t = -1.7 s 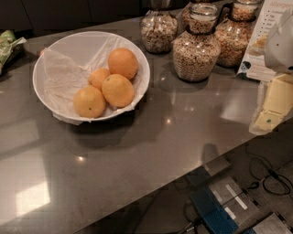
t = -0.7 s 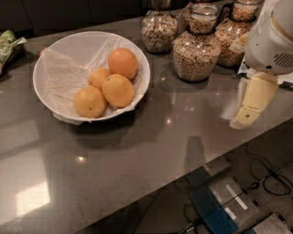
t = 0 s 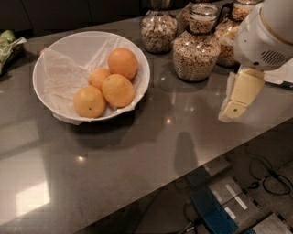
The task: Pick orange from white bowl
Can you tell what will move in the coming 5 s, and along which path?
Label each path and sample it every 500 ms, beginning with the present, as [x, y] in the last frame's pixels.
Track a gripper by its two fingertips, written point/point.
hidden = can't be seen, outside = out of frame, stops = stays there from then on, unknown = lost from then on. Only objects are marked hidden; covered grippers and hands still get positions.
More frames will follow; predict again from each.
robot gripper: [225, 119]/[220, 41] [212, 108]/[205, 33] [203, 100]/[194, 28] [196, 95]/[185, 24] [189, 89]/[175, 21] [180, 81]/[156, 11] [174, 76]/[144, 6] [168, 73]/[137, 4] [162, 72]/[132, 6] [150, 73]/[119, 7] [138, 74]/[106, 8]

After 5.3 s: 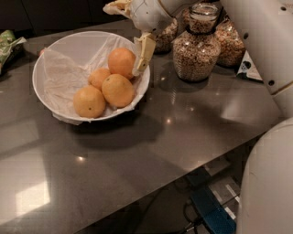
robot gripper: [136, 74]/[103, 9] [142, 78]/[111, 14] [142, 79]/[114, 17] [139, 78]/[113, 20] [136, 76]/[113, 22] [134, 75]/[113, 26] [132, 74]/[113, 28] [131, 72]/[113, 31] [132, 73]/[113, 29] [133, 76]/[113, 32] [135, 82]/[116, 42]

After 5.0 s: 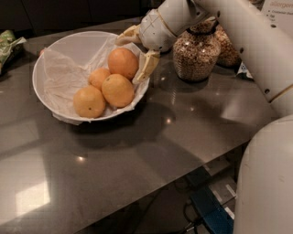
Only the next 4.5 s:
orange: [123, 63] [123, 63] [123, 63] [122, 63] [121, 62] [119, 60] [119, 60] [118, 57] [122, 47] [124, 47]
robot gripper: [135, 82]/[116, 42] [135, 83]/[115, 43] [133, 83]/[114, 44] [131, 82]/[113, 44] [129, 79]/[113, 46] [126, 76]/[113, 45] [126, 77]/[113, 46] [125, 73]/[111, 41] [129, 64]/[111, 31] [132, 65]/[110, 31]

